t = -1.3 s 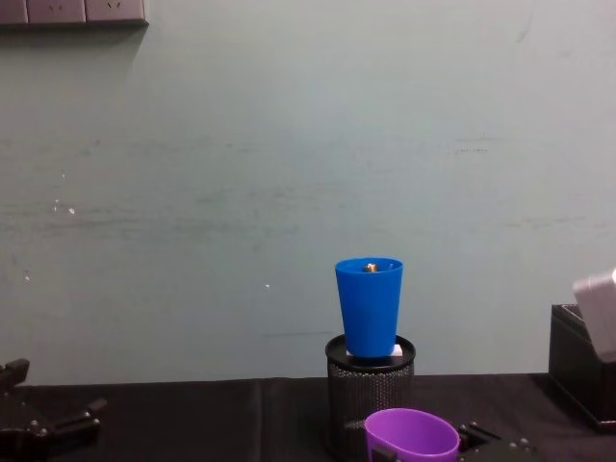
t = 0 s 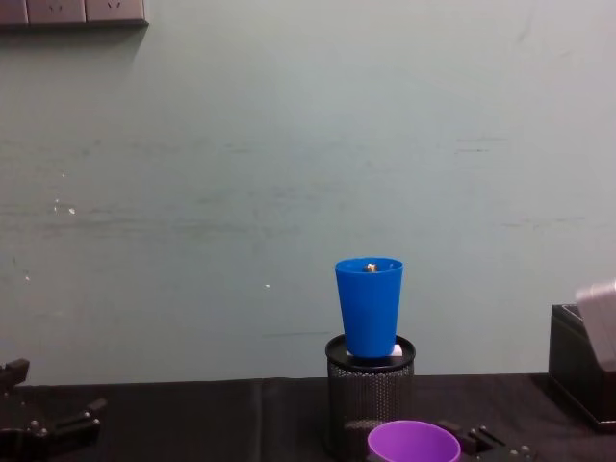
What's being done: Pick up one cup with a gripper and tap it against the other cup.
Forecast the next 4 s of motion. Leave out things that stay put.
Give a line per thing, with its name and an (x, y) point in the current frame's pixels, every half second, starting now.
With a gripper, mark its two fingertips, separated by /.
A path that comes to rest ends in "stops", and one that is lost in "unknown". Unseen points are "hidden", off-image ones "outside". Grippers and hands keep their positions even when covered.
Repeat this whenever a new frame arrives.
robot's right gripper: outside/(437, 433) (363, 431)/(435, 391) (381, 348)/(459, 312) (461, 325)/(546, 297) (502, 373)/(588, 348) stops

